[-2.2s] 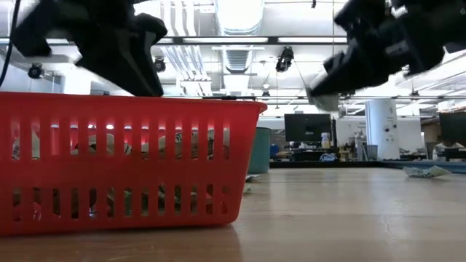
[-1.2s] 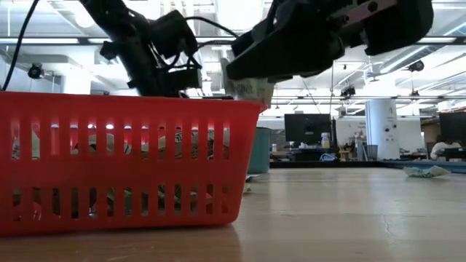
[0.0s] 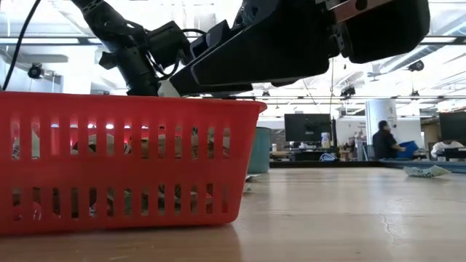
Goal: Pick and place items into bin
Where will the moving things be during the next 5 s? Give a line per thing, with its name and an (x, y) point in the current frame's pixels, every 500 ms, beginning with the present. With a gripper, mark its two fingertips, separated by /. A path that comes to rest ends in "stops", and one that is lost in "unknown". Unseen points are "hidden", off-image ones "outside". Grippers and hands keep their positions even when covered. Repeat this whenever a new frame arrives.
printed paper packet: (426, 172) (426, 172) (426, 172) (426, 172) (426, 172) (426, 172) (426, 172) (426, 172) (420, 169) (405, 163) (390, 157)
robot's left gripper: (186, 151)/(185, 153) (185, 153)/(184, 155) (187, 154)/(185, 155) (183, 171)/(181, 173) (181, 171)/(181, 171) (174, 124)/(174, 124) (64, 32)/(64, 32) (49, 95)/(49, 95) (116, 127)/(110, 127) (105, 89)/(59, 79) (117, 43)/(82, 31)
robot's right gripper: (197, 77)/(177, 86) (274, 50)/(240, 65) (322, 123)/(315, 116) (356, 120)/(354, 116) (387, 133)/(386, 130) (402, 157)/(400, 152) (414, 163)/(414, 156) (416, 164)/(416, 157) (415, 166)/(416, 160) (417, 175)/(418, 169) (394, 169)/(394, 169)

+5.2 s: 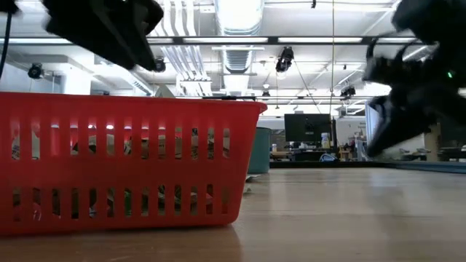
printed paper packet: (384, 154) (328, 76) (276, 48) (203, 69) (185, 124) (183, 138) stops
printed paper packet: hidden hidden hidden hidden hidden hidden hidden hidden hidden (198, 92) (167, 80)
robot's left gripper: (151, 67)/(136, 67) (171, 110)/(165, 116) (198, 123)/(192, 125) (206, 138)/(200, 141) (206, 138)/(201, 140) (207, 137)/(201, 140) (227, 149)/(220, 154) (231, 178)/(223, 181) (225, 175)/(225, 175) (226, 134)/(226, 134) (163, 74)/(162, 74)
robot's right gripper: (368, 155)/(368, 155) (315, 71)/(315, 71) (256, 26)/(256, 26) (173, 66)/(172, 66) (186, 87)/(172, 92) (301, 77)/(280, 84) (328, 58)/(313, 63) (341, 33)/(328, 38) (338, 38)/(326, 42) (340, 50)/(331, 53) (328, 61)/(320, 62)

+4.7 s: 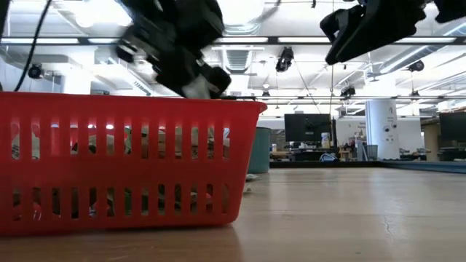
red plastic basket: (120, 163) (120, 163) (113, 143) (108, 157) (108, 162) stops
printed paper packet: (198, 92) (146, 72) hidden hidden hidden hidden hidden hidden hidden hidden hidden
printed paper packet: (243, 178) (243, 178) (243, 178) (243, 178) (242, 179) (240, 179) (239, 176) (242, 159) (242, 132) (227, 66) (257, 124)
robot's left gripper: (203, 106)/(203, 106) (157, 82)/(157, 82) (164, 149)/(150, 149) (179, 95)/(154, 90) (175, 55)/(162, 54) (165, 54)/(152, 54) (163, 57)/(150, 57) (163, 57)/(150, 58) (162, 57)/(149, 58) (162, 58)/(149, 60) (150, 77)/(142, 82)
robot's right gripper: (339, 61)/(330, 63) (325, 71)/(318, 72) (312, 134)/(305, 132) (290, 139)/(283, 135) (259, 166)/(250, 159) (244, 180)/(236, 174) (243, 182)/(243, 182) (249, 163)/(249, 163) (247, 121)/(247, 121) (238, 68)/(238, 68) outside

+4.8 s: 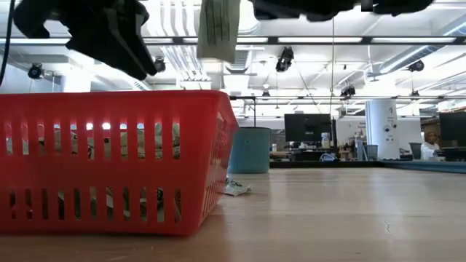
printed paper packet: (218, 26) (295, 222) (297, 221) (297, 220) (299, 220) (300, 219) (302, 207) (304, 189) (265, 131) (215, 64) (186, 23)
robot's left gripper: (154, 71)/(145, 75) (143, 94)/(134, 102) stops
robot's right gripper: outside (211, 10)/(211, 10) (295, 83)/(290, 84) (325, 118)/(281, 124) (352, 195)/(291, 192) (349, 213)/(293, 209) (321, 217)/(312, 216) (327, 206)/(327, 206) (283, 129)/(283, 129) (230, 68)/(230, 68) (198, 50)/(198, 50)

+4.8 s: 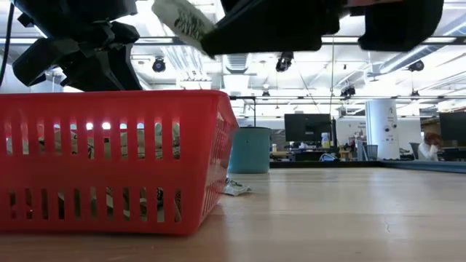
robot's left gripper: (143, 96)/(134, 104) (143, 96)/(134, 104) (148, 94)/(140, 102) (179, 104)/(172, 107) (191, 109)/(184, 110) (192, 133)/(185, 136) (197, 155)/(191, 158) (201, 178)/(193, 182) (202, 174)/(202, 174) (201, 115)/(201, 115) (120, 22)/(120, 22)
robot's right gripper: (205, 52)/(205, 52) (201, 54)/(198, 54) (234, 92)/(221, 88) (350, 146)/(329, 143) (340, 64)/(327, 66) (327, 42)/(319, 45) (332, 60)/(326, 65) (333, 70)/(327, 75) (331, 68)/(325, 72) (330, 71)/(324, 75) (320, 64)/(314, 68)

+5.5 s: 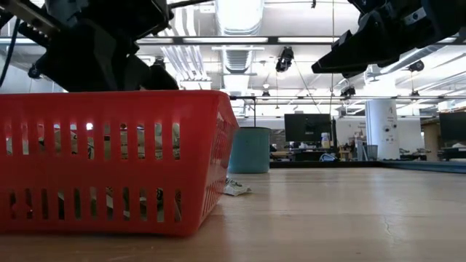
red plastic basket: (108, 162) (108, 162) (109, 162) (98, 162) (87, 162) stops
printed paper packet: (231, 187) (231, 187) (231, 187) (231, 187) (231, 187) (229, 187) (221, 186) (215, 183) (227, 180) (272, 156) (255, 137)
crumpled paper packet: hidden hidden hidden hidden (198, 184) (198, 184) (196, 182) (195, 181) (206, 178) (217, 177) (217, 177)
robot's left gripper: (123, 124)/(122, 123) (135, 124)/(96, 106) (99, 126)/(35, 90) (74, 155)/(20, 134) (30, 139)/outside (52, 78)/outside (135, 19)/outside (131, 40)/(102, 27) (130, 45)/(102, 34) (132, 44)/(104, 33) (134, 57)/(112, 52)
robot's right gripper: (318, 67)/(312, 71) (298, 102)/(294, 103) (261, 129)/(256, 129) (264, 132)/(260, 133) (265, 132)/(260, 133) (233, 137)/(227, 138) (203, 186)/(198, 185) (200, 189)/(198, 189) (218, 183)/(218, 183) (262, 151)/(262, 151) (236, 119)/(236, 119)

